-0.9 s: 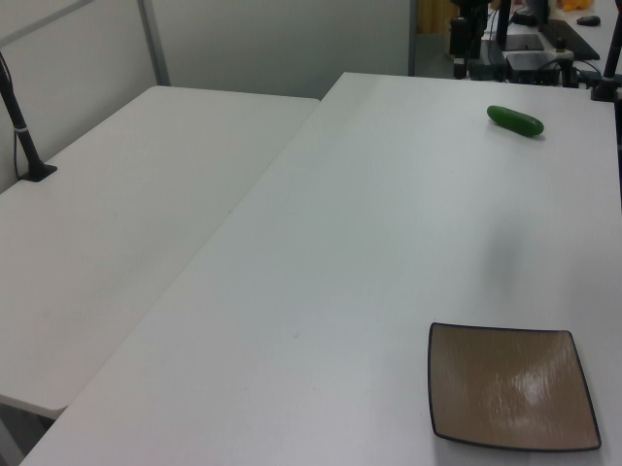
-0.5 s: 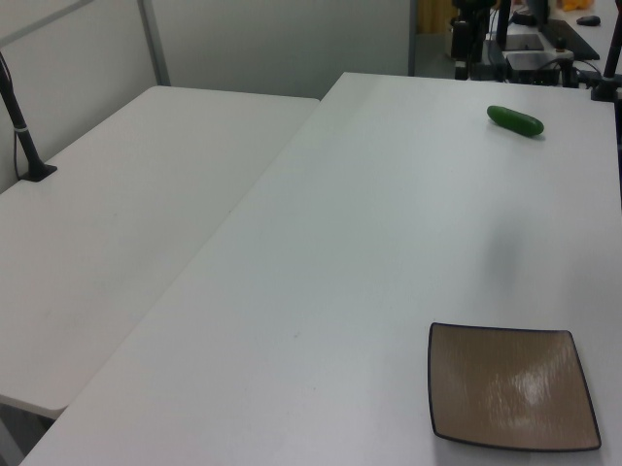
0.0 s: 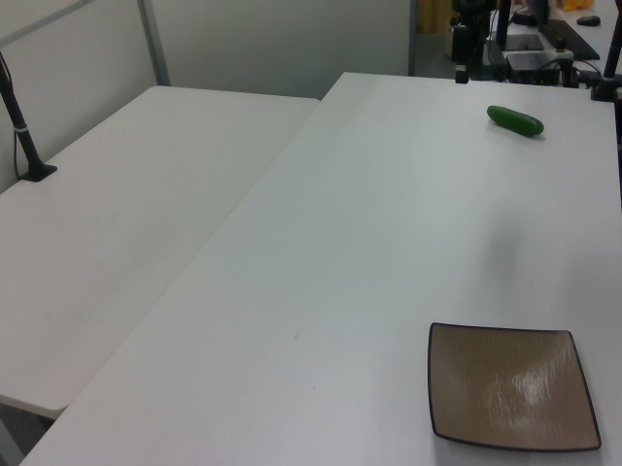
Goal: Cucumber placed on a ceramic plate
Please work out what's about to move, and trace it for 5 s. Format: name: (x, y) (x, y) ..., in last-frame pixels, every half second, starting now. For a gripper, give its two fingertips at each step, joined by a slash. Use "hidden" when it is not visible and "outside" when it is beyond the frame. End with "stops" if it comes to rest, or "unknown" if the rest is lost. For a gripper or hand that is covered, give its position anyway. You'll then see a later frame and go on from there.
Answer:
green cucumber: (515, 121) (515, 121) (515, 121) (515, 121) (515, 121) (514, 117) (502, 97) (482, 87) (461, 95) (442, 126) (435, 175)
gripper: (476, 67)/(462, 84) (492, 48)/(472, 64) (516, 74)/(494, 90) (525, 96)/(503, 112) (519, 114)/(503, 128) (517, 114)/(508, 122) (504, 94)/(495, 102) (481, 85)/(472, 91) (461, 96)/(452, 101) (440, 122)/(430, 129) (430, 175)/(422, 183)

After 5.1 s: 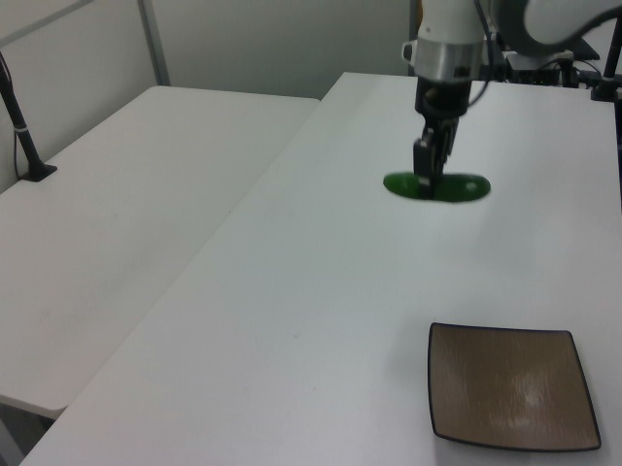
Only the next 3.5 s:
green cucumber: (436, 187) (471, 256) (496, 341) (500, 389) stops
gripper: (433, 186)/(425, 195) (464, 253)/(461, 267) (487, 335)/(489, 354) (483, 355)/(485, 395) (468, 323)/(468, 369) (444, 179)/(434, 213) (457, 105)/(440, 126) (471, 80)/(452, 96)

